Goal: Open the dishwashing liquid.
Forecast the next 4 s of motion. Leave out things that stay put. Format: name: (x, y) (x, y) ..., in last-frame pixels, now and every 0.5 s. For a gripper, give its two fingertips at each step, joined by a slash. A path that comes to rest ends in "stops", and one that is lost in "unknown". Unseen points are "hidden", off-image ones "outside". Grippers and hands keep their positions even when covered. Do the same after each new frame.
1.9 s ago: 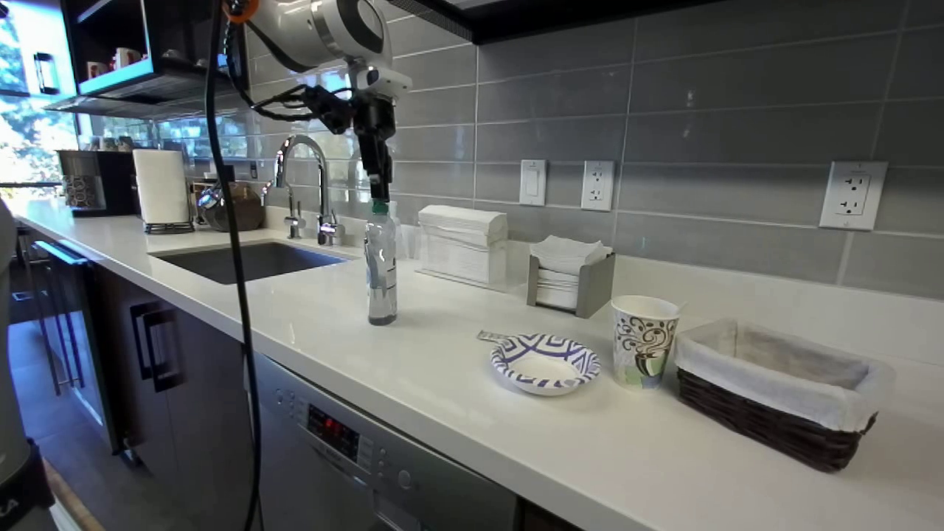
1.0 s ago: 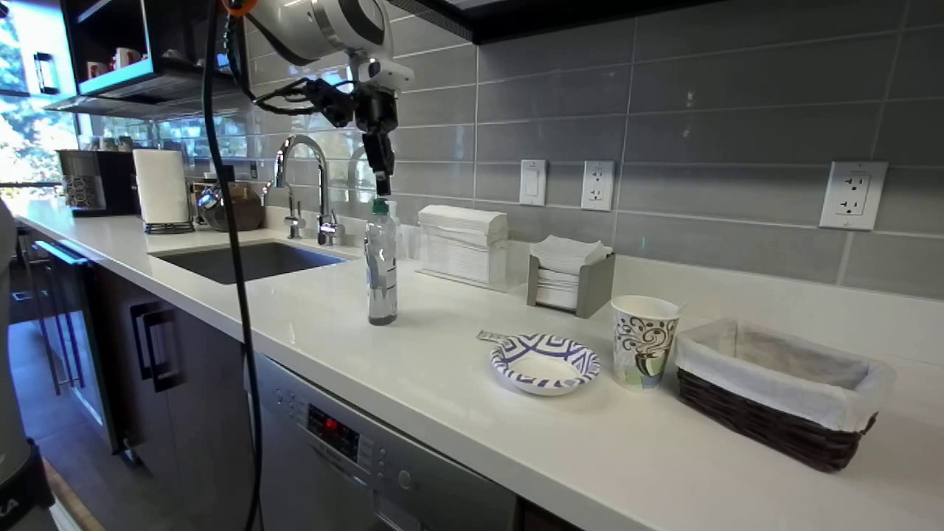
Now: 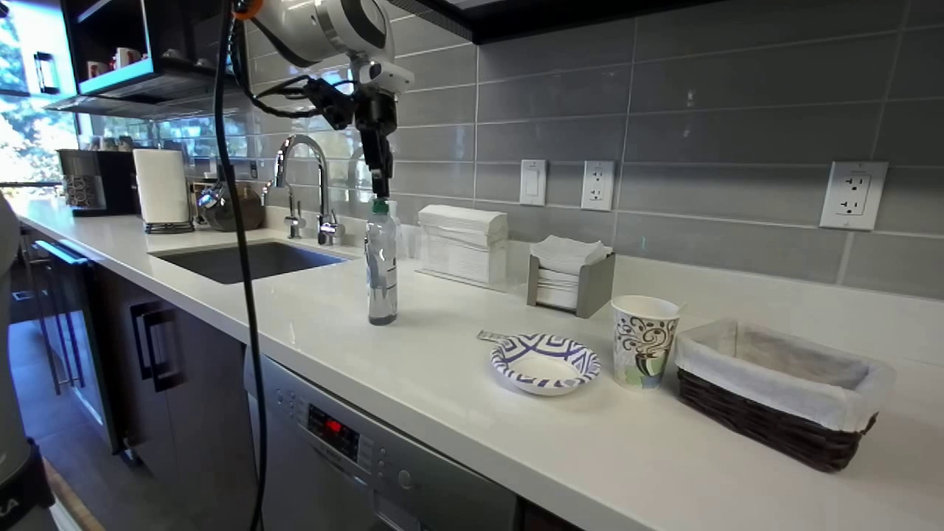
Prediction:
gripper: (381, 189)/(384, 193) (383, 192)/(387, 196) (382, 193)/(385, 198) (380, 190)/(382, 193) (382, 184)/(382, 184) (388, 183)/(391, 187) (386, 170)/(389, 178) (369, 163)/(368, 172) (379, 129)/(359, 140)

